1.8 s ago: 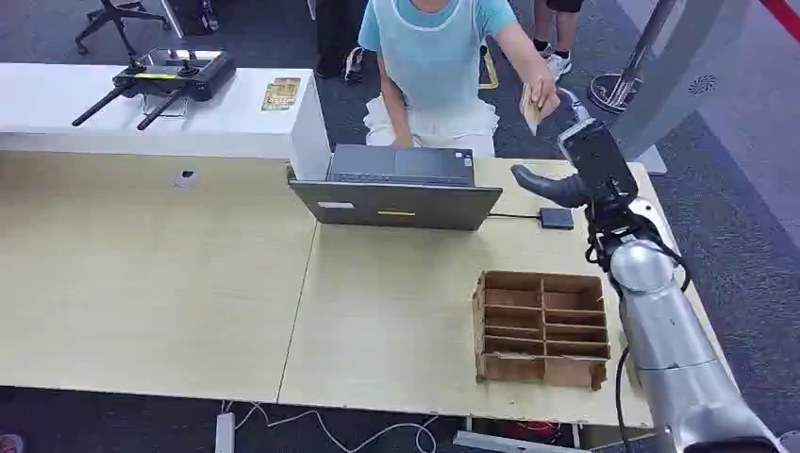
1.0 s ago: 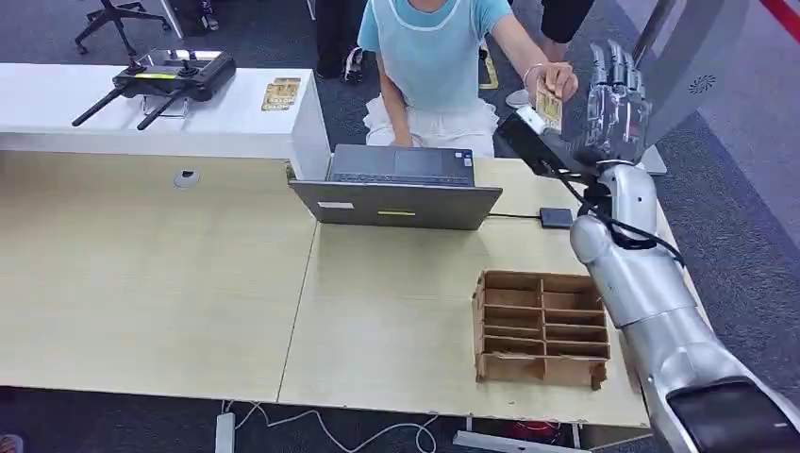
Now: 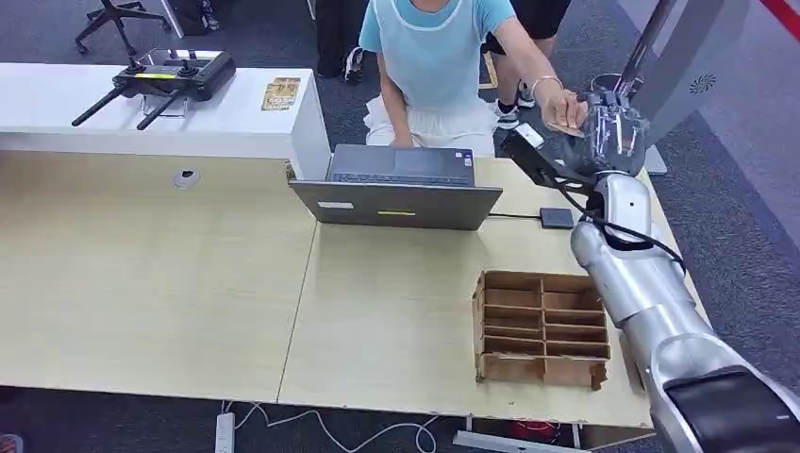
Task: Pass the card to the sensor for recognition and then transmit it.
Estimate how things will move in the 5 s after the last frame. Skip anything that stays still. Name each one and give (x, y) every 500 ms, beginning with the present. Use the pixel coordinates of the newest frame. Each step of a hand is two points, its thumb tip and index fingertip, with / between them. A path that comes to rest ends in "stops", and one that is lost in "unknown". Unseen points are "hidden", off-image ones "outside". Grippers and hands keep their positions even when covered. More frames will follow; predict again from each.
gold printed card: (569, 126) (574, 121) (585, 124) (599, 123) (636, 152) (674, 182) (707, 222) (712, 277) (707, 304) (700, 318) (693, 325)
robot hand: (570, 135)/(588, 105) (574, 128)/(584, 114) (582, 126)/(596, 114) (598, 120)/(611, 110) (641, 149)/(654, 140) (685, 178)/(696, 170) (723, 219)/(733, 212) (725, 275)/(736, 270) (719, 302)/(731, 296) (712, 317)/(724, 311) (703, 323)/(716, 318)
human hand on the right: (555, 123)/(572, 126) (559, 128)/(571, 115) (456, 131)/(451, 143) (479, 148)/(471, 154) stops

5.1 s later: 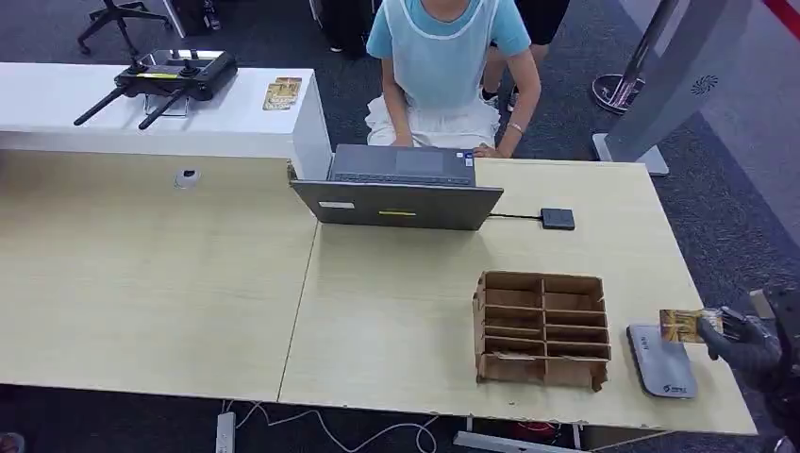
gold printed card: (691, 327) (686, 334) (687, 346) (687, 355) (685, 358) (686, 357) (701, 322) (688, 203) (638, 154) hidden (520, 99)
robot hand: (701, 324)/(714, 319) (696, 330)/(709, 325) (696, 341)/(709, 336) (696, 350)/(708, 345) (694, 352)/(707, 347) (694, 352)/(706, 347) (711, 318)/(724, 312) (696, 198)/(706, 188) (635, 146)/(647, 132) (571, 115)/(582, 95) (516, 103)/(523, 86)

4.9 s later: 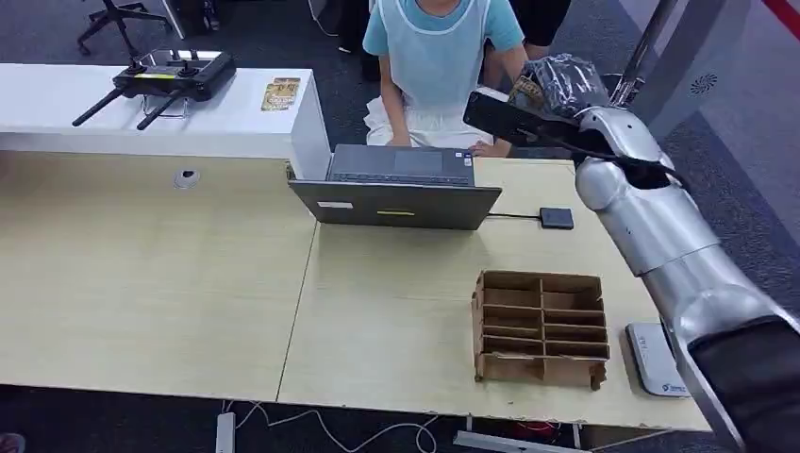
gold printed card: (525, 98) (501, 105) (489, 108) (488, 110) (489, 116) (488, 125) (455, 128) hidden hidden hidden hidden
robot hand: (520, 103)/(528, 85) (500, 106)/(506, 90) (489, 109)/(493, 94) (488, 111)/(492, 93) (484, 106)/(504, 56) (480, 96)/(524, 6) (584, 133)/(651, 58) (671, 224)/(725, 140) (726, 319)/(721, 232) (739, 351)/(706, 270) (734, 353)/(703, 275)
human hand on the left: (412, 149)/(408, 161) (414, 149)/(409, 161) (414, 149)/(409, 161) (414, 149)/(409, 161) (414, 149)/(409, 161) (415, 149)/(410, 161) (416, 147)/(411, 161) (424, 146)/(419, 159) (434, 143)/(429, 155) stops
human hand on the right: (478, 143)/(469, 150) (478, 101)/(467, 112) (481, 100)/(479, 115) (484, 102)/(484, 119) (486, 109)/(486, 125) (485, 115)/(494, 131) (452, 120)/(450, 134) (441, 135)/(436, 146) (442, 145)/(438, 155) stops

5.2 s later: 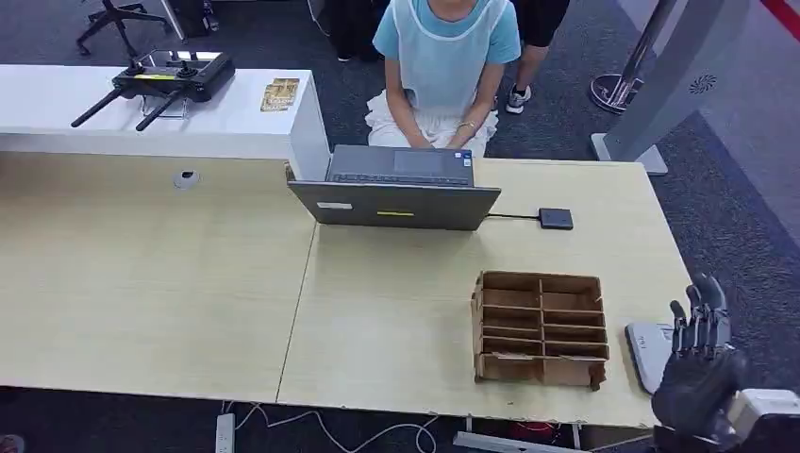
robot hand: (731, 354)/(701, 277) (670, 336)/(698, 277) (626, 331)/(688, 276) (617, 332)/(684, 277) (616, 332)/(682, 276) (615, 331)/(680, 276) (613, 331)/(679, 276) (611, 330)/(677, 275) stops

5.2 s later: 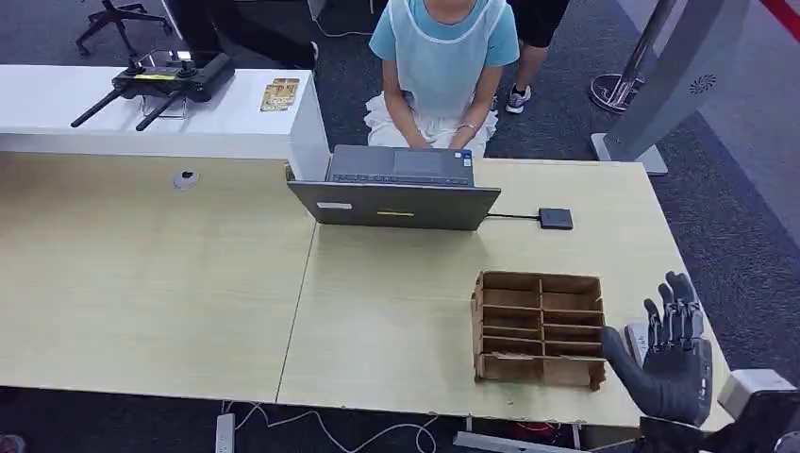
robot hand: (608, 330)/(671, 274) (585, 348)/(655, 285) (601, 367)/(652, 302) (604, 378)/(642, 311) (588, 376)/(621, 309) (577, 372)/(604, 304) (575, 370)/(599, 302) (580, 370)/(605, 303) (584, 369)/(609, 304) (586, 366)/(610, 305) (582, 366)/(604, 308)

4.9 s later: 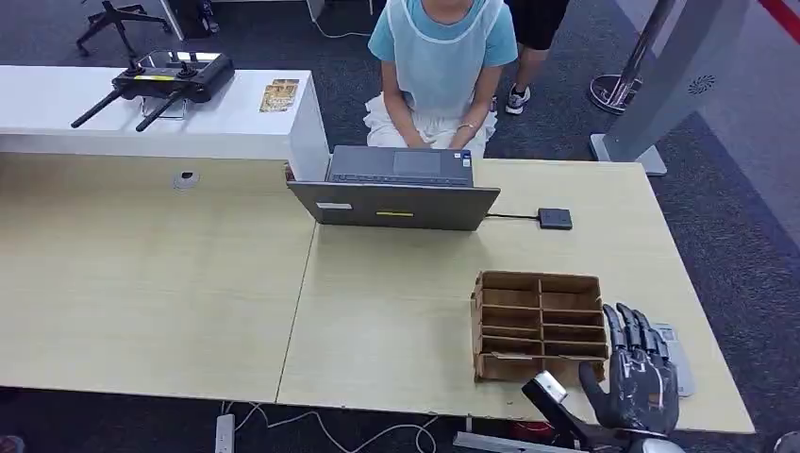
gold printed card: (575, 347) (575, 347) (575, 347) (576, 347) (577, 349) (568, 339) (556, 325) (562, 282) (534, 163) (478, 113) (451, 116)
robot hand: (584, 365)/(606, 307) (578, 370)/(597, 317) (578, 369)/(589, 333) (578, 364)/(584, 342) (577, 359)/(581, 346) (571, 347)/(574, 336) (564, 334)/(566, 323) (569, 290)/(571, 278) (526, 168)/(529, 155) (476, 118)/(478, 100) (452, 119)/(455, 99)
human hand on the right: (442, 149)/(438, 160) (442, 149)/(438, 160) (442, 149)/(438, 160) (442, 149)/(438, 160) (442, 149)/(438, 160) (442, 149)/(438, 160) (442, 149)/(438, 160) (442, 149)/(438, 160) (443, 145)/(437, 156) (447, 130)/(438, 143) (458, 120)/(451, 135)

